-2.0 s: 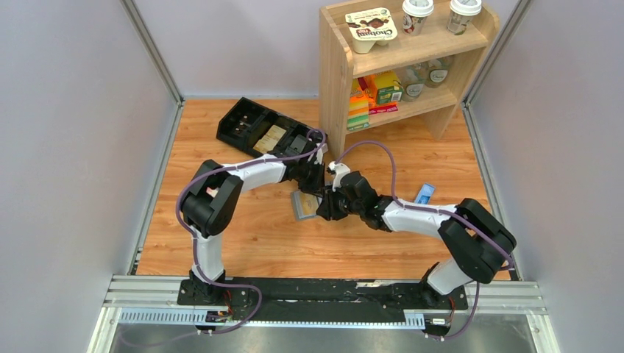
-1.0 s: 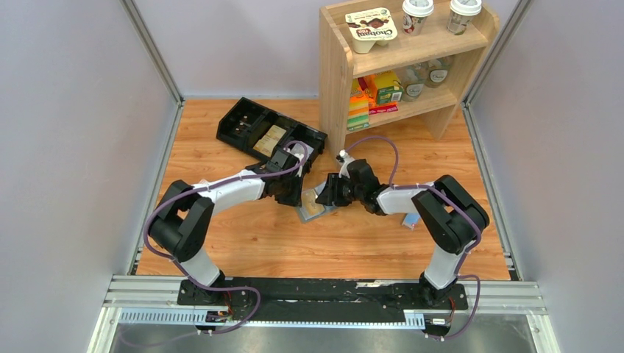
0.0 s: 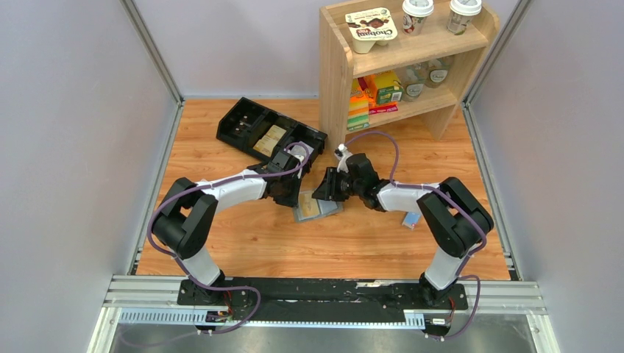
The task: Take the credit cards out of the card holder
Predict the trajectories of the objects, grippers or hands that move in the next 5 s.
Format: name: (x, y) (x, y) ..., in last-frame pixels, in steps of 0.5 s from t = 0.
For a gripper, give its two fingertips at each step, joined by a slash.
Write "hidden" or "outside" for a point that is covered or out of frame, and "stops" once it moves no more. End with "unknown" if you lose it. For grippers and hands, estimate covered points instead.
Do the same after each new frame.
gold credit card: (308, 206) (310, 204) (308, 205) (306, 206) (307, 206) (310, 206) (312, 207) (313, 207) (316, 206) (319, 206) (322, 205)
robot's left gripper: (294, 205)/(297, 206) (296, 205)/(299, 206) (295, 205)/(297, 205) (294, 205)/(296, 205) (294, 205)/(296, 205) (294, 205)/(295, 205) (299, 202)/(302, 203) (308, 200)/(309, 201) stops
robot's right gripper: (313, 196)/(319, 196) (312, 201)/(317, 201) (311, 200)/(314, 201) (310, 202)/(312, 203) (308, 202)/(311, 203) (316, 204)/(316, 204) (319, 205)/(319, 205) (319, 206)/(319, 206) (322, 205)/(322, 205) stops

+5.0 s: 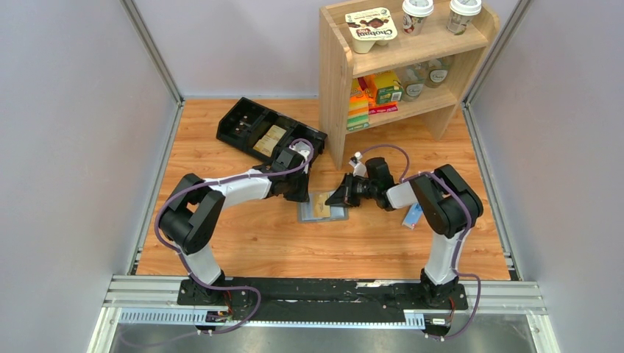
gold credit card: (323, 205) (335, 205) (337, 190) (326, 195) (320, 203) (303, 189) (287, 174) (265, 155) (256, 133) (264, 142) (266, 143)
robot's left gripper: (308, 201)/(309, 201) (307, 200)/(309, 201) (304, 179)/(315, 184) (314, 168)/(319, 180) (320, 181)/(320, 193) (319, 190)/(319, 199) (316, 191)/(316, 191) (264, 148)/(264, 148) (252, 123)/(252, 123) (271, 137)/(272, 137) (257, 130)/(264, 132)
robot's right gripper: (327, 202)/(327, 202) (339, 202)/(339, 202) (340, 188)/(340, 188) (329, 191)/(329, 191) (323, 197)/(323, 197) (321, 199)/(321, 199) (318, 202)/(324, 192) (326, 190)/(344, 172) (327, 190)/(346, 172) stops

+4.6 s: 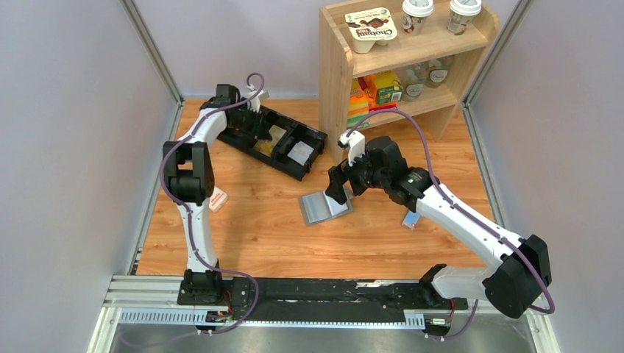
robot's left gripper: (268, 137)/(272, 138) (250, 119)/(259, 121) (238, 147)/(254, 146) (251, 189)/(266, 186) (260, 194)/(276, 192) (269, 196)/(284, 195) (269, 196)/(284, 195) (272, 197)/(287, 195) (282, 196)/(297, 196) (299, 198)/(307, 198) (302, 202)/(306, 202)
robot's right gripper: (327, 192)/(347, 175) (328, 191)/(348, 175) (316, 214)/(335, 198) (314, 220)/(331, 207) (315, 217)/(327, 208) (314, 218)/(328, 209) (306, 204)/(328, 194) (310, 210)/(328, 201) (314, 206)/(324, 202) (311, 211)/(318, 207) (314, 211)/(322, 206)

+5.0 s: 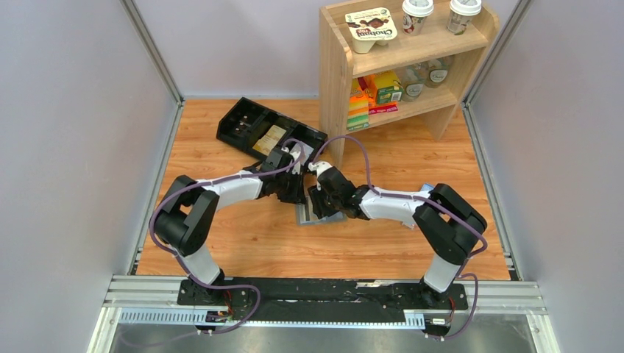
robot's left gripper: (303, 203)/(306, 203) (303, 204)/(307, 204) (303, 204)/(307, 204) (308, 200)/(312, 201) (321, 201)/(325, 201) (314, 194)/(318, 195) (301, 207)/(305, 207) stops
robot's right gripper: (315, 210)/(324, 206) (344, 199)/(360, 195) (318, 197)/(326, 193) (316, 206)/(323, 202) (316, 205)/(321, 203) (325, 209)/(330, 208) (319, 208)/(324, 208) (317, 209)/(320, 209) (315, 204)/(316, 204) stops

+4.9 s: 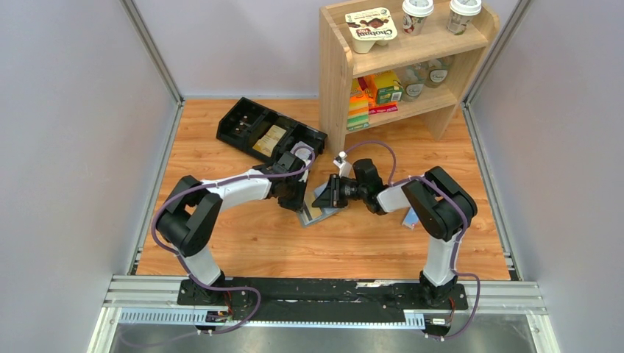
gold card with black stripe: (313, 207) (318, 206) (322, 205) (329, 206) (336, 200) (323, 193) (297, 182) (285, 178) (285, 178) (286, 173) (262, 153)
robot's left gripper: (300, 211)/(302, 212) (301, 212)/(302, 212) (301, 211)/(302, 212) (301, 210)/(302, 211) (293, 207)/(301, 209) (274, 181)/(293, 175) (290, 178)/(304, 166) (296, 180)/(308, 170) (300, 180)/(305, 176) (294, 174)/(294, 174) (256, 151)/(256, 151)
robot's right gripper: (312, 204)/(313, 205) (318, 204)/(318, 204) (325, 204)/(325, 204) (334, 205)/(334, 205) (341, 201)/(341, 201) (327, 196)/(327, 196) (315, 195)/(315, 195) (311, 190)/(311, 190) (310, 189)/(310, 189) (304, 197)/(319, 181) (315, 198)/(339, 182)

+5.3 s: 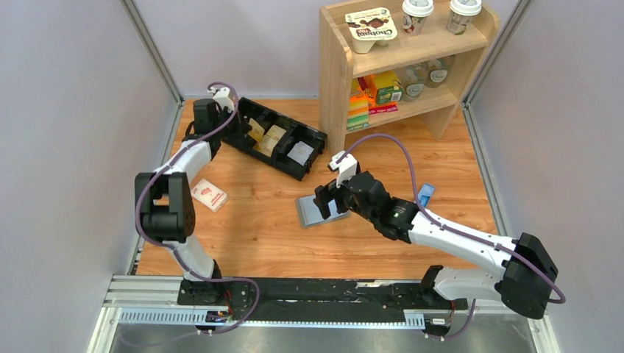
gold card with black stripe: (254, 130) (264, 141) (269, 140) stops
robot's left gripper: (251, 127)/(251, 127) (260, 134)/(263, 134) (241, 129)/(250, 129) (244, 150)/(258, 149) (253, 192)/(266, 191) (262, 195)/(275, 194) (269, 197)/(282, 196) (280, 200)/(292, 200) (286, 201)/(299, 200) (282, 198)/(295, 197) (282, 198)/(294, 197)
robot's right gripper: (315, 200)/(339, 183) (318, 203)/(341, 187) (314, 204)/(337, 189) (306, 216)/(328, 200) (305, 222)/(325, 206) (304, 218)/(325, 203) (306, 220)/(326, 206) (312, 214)/(324, 207) (307, 217)/(324, 206) (305, 216)/(321, 206) (304, 212)/(313, 206)

